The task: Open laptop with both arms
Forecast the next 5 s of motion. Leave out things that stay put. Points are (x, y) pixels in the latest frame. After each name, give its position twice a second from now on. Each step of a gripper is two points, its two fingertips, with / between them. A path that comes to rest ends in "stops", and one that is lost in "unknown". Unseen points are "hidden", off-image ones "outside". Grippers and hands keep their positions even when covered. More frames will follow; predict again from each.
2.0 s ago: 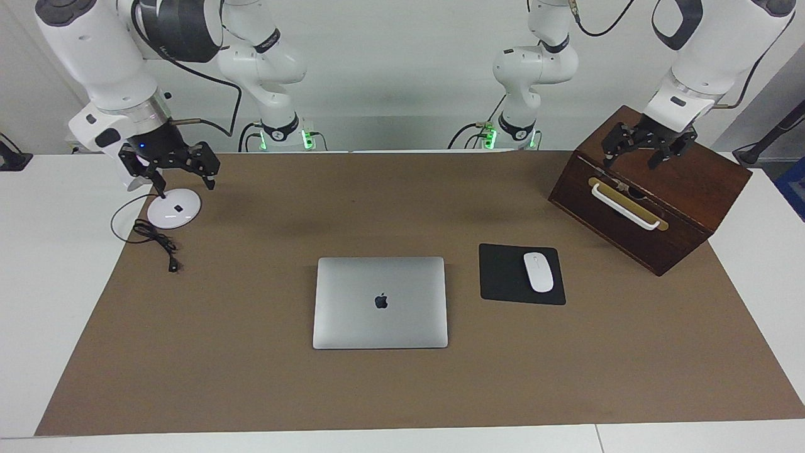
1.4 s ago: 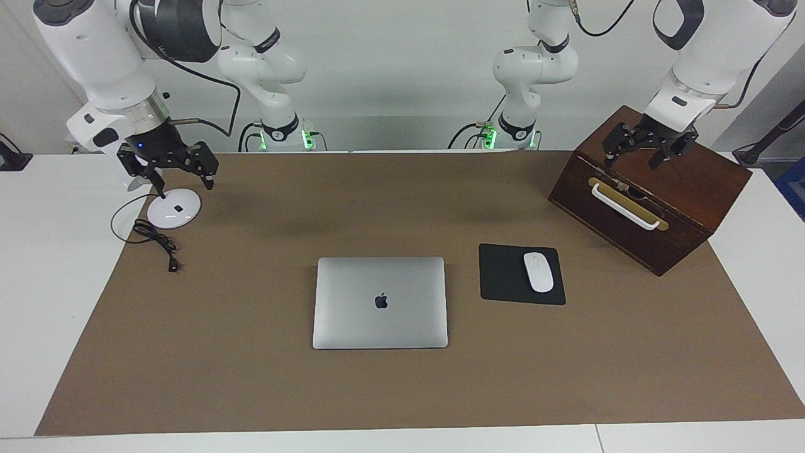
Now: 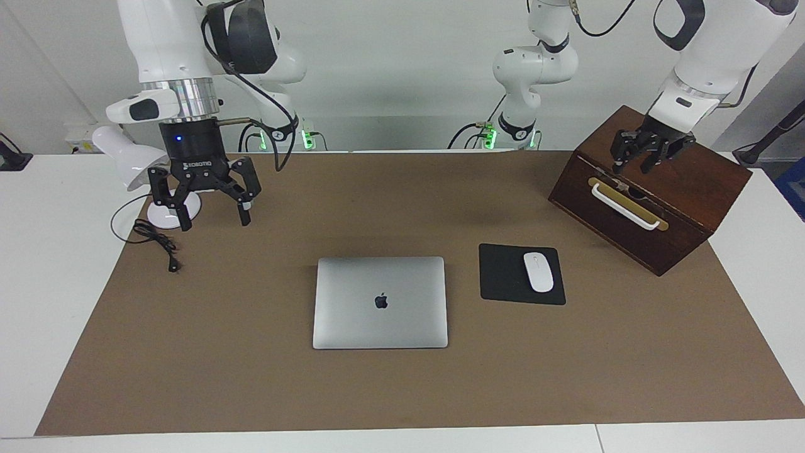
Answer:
robot's left gripper: (616, 168)/(646, 168) (639, 180)/(639, 180) (630, 200)/(630, 200) (545, 211)/(546, 211) (500, 215)/(500, 216) (462, 237)/(462, 237) (445, 248)/(445, 248) (440, 254)/(440, 254) (435, 263)/(436, 263) (435, 266)/(435, 266) (434, 270)/(434, 270)
robot's right gripper: (188, 228)/(243, 224) (232, 233)/(277, 227) (321, 214)/(356, 206) (338, 219)/(367, 210) (352, 224)/(378, 215) (358, 234)/(381, 227) (385, 225)/(406, 218) (386, 224)/(405, 221) (383, 224)/(398, 227) (378, 226)/(392, 231) (379, 235)/(391, 239)

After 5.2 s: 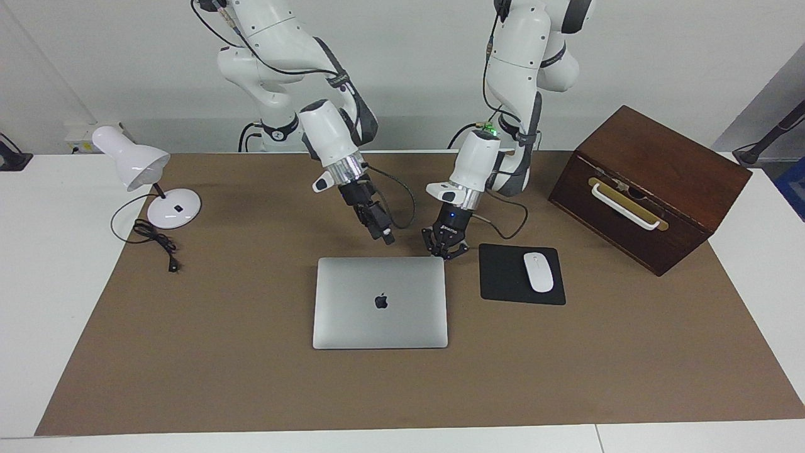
robot's right gripper: (379, 239)/(391, 243) (374, 247)/(386, 251) (372, 257)/(384, 262) (374, 260)/(386, 265) (378, 264)/(390, 270) (384, 270)/(397, 278) (387, 270)/(401, 280) (388, 277)/(401, 289) (388, 288)/(399, 301) (385, 298)/(394, 313) (387, 299)/(395, 313)

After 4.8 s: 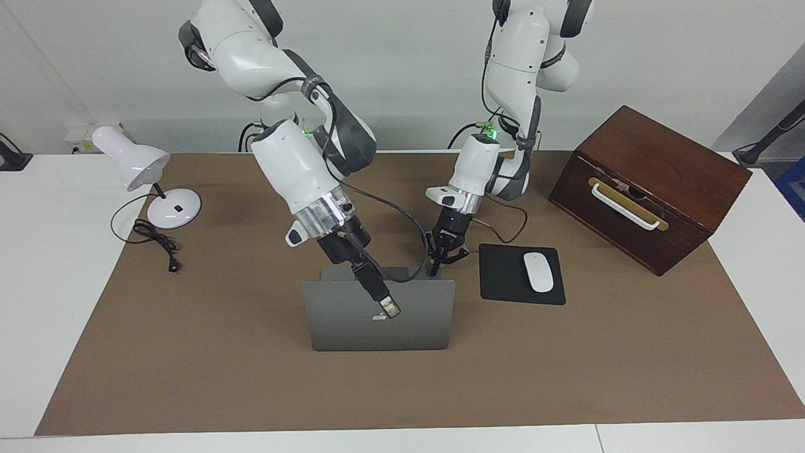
robot's left gripper: (434, 275)/(434, 276) (434, 275)/(434, 276) (434, 275)/(434, 276) (434, 275)/(434, 276) (434, 275)/(434, 276) (435, 276)/(435, 276) (437, 277)/(437, 277) (437, 277)/(438, 277) (439, 278)/(439, 278) (456, 282)/(457, 282) (477, 264)/(477, 264)
robot's right gripper: (386, 300)/(394, 314) (387, 299)/(396, 313) (387, 300)/(394, 315) (385, 301)/(393, 318) (376, 301)/(391, 317) (356, 306)/(384, 317) (317, 304)/(354, 312) (269, 279)/(314, 282) (184, 235)/(237, 237) (157, 213)/(206, 215) (154, 199)/(202, 202)

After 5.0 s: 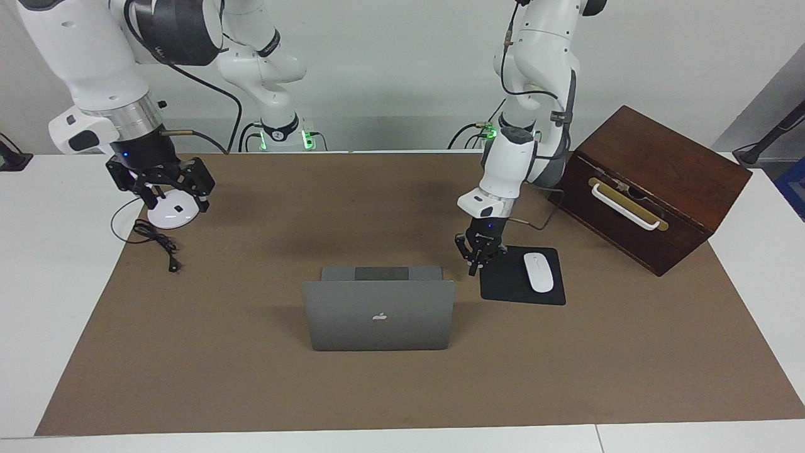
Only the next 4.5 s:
robot's left gripper: (476, 266)/(476, 266) (494, 240)/(494, 240) (535, 212)/(536, 212) (583, 180)/(587, 181) (597, 165)/(631, 169) (608, 160)/(649, 163) (614, 154)/(657, 157) (621, 152)/(664, 153) (616, 159)/(658, 160) (608, 160)/(650, 160)
robot's right gripper: (155, 200)/(202, 203) (148, 187)/(195, 190) (143, 184)/(190, 187) (142, 182)/(189, 185) (143, 181)/(189, 185) (150, 179)/(195, 182) stops

